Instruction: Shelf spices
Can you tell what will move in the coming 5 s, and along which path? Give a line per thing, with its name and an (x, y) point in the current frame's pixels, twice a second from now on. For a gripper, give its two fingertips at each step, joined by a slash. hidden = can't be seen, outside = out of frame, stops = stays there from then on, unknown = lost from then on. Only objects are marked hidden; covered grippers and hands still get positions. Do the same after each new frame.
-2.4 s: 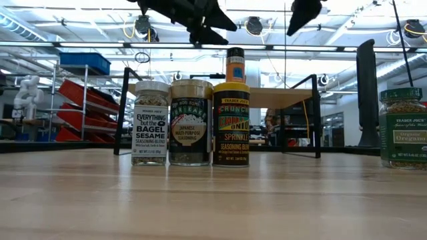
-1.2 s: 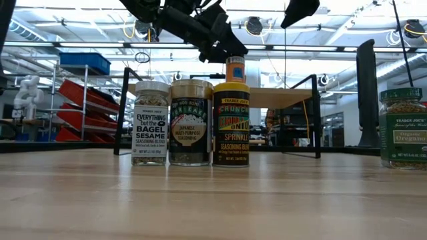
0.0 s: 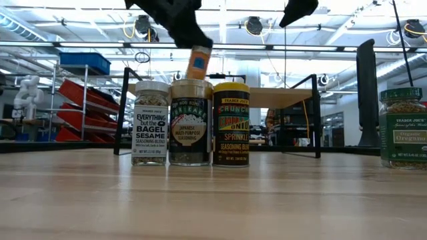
orange spice bottle with black cap: (199, 59) (192, 65) (189, 54) (190, 62) (187, 70) stops
robot's left gripper: (209, 51)/(210, 46) (202, 59)/(203, 53) (196, 44)/(196, 37) (197, 53)/(197, 46) (195, 60)/(195, 53) (195, 60)/(195, 53) (195, 54)/(195, 44) (179, 8)/outside outside outside outside
robot's right gripper: (286, 15)/(281, 27) (287, 15)/(282, 27) (291, 9)/(284, 23) (292, 4)/(285, 20) (291, 4)/(284, 20) (291, 3)/(284, 19) (291, 3)/(284, 19) (328, 25)/(321, 39) (390, 47)/(378, 67) (401, 58)/(387, 77) (407, 73)/(392, 88)

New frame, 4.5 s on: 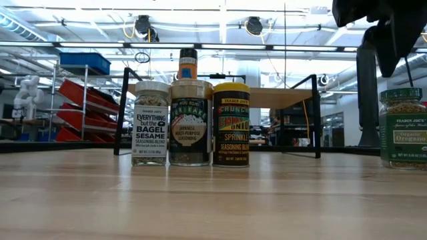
green oregano jar: (404, 129) (404, 129) (404, 129) (404, 129) (403, 125) (372, 88) (296, 26) (252, 34) (244, 53) (250, 32) (273, 0)
robot's right gripper: (401, 58)/(387, 77) (407, 73)/(392, 88) (413, 100)/(393, 106) (412, 102)/(393, 107) (410, 103)/(397, 106) (382, 66)/(373, 75) outside/(298, 16) (248, 23)/(246, 32) (250, 39)/(248, 43) (257, 17)/(255, 23) outside

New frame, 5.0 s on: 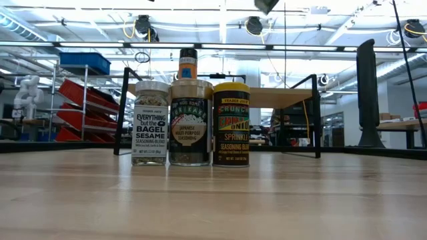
green oregano jar: (274, 0) (254, 1) (241, 1) (237, 1) (236, 2) (235, 2) (236, 3) (236, 4) (236, 4) (235, 3) (232, 0)
robot's left gripper: outside outside outside outside outside (232, 0)/outside (234, 1)/outside outside outside outside outside

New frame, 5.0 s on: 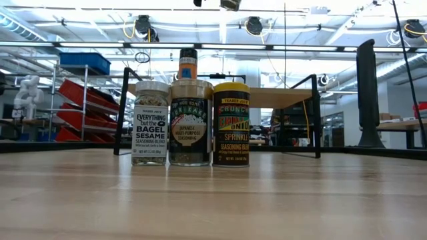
green oregano jar: (232, 0) (229, 6) (226, 12) (228, 8) (231, 2) (236, 1) (236, 1) (240, 3) (242, 7) (245, 12) (246, 18)
robot's left gripper: outside outside (222, 20)/(225, 12) outside outside outside outside outside outside (232, 14)/outside (239, 24)/(241, 8)
robot's right gripper: outside outside outside outside outside outside outside outside outside outside/(241, 7) outside/(241, 9)

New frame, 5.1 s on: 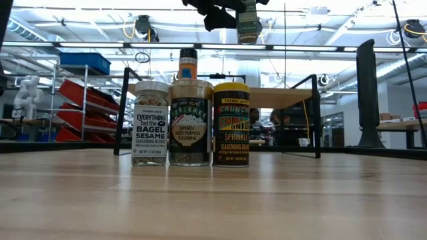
green oregano jar: (247, 19) (248, 19) (247, 20) (242, 21) (224, 17) (220, 33) (219, 44) (219, 55) (214, 33) (181, 17) (161, 54)
robot's left gripper: (241, 26)/(243, 10) (243, 22)/(244, 10) (244, 19)/(245, 10) (240, 24)/(240, 15) (220, 15)/(220, 8) (217, 34)/(218, 27) (217, 45)/(218, 41) (217, 57)/(217, 54) (214, 43)/(215, 39) (176, 10)/(175, 4) (163, 55)/(161, 50)
robot's right gripper: outside/(241, 9) (244, 0)/(242, 9) outside/(242, 10) outside outside outside outside stops

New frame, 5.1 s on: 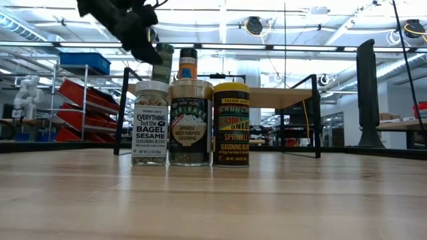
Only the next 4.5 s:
robot's left gripper: (162, 64)/(161, 60) (164, 68)/(162, 64) (167, 73)/(166, 69) (170, 64)/(169, 59) (162, 38)/(162, 32) outside outside (135, 31)/(124, 6) (157, 67)/(155, 56) (164, 81)/(165, 75)
robot's right gripper: outside outside outside outside outside outside/(286, 4) outside/(266, 14) stops

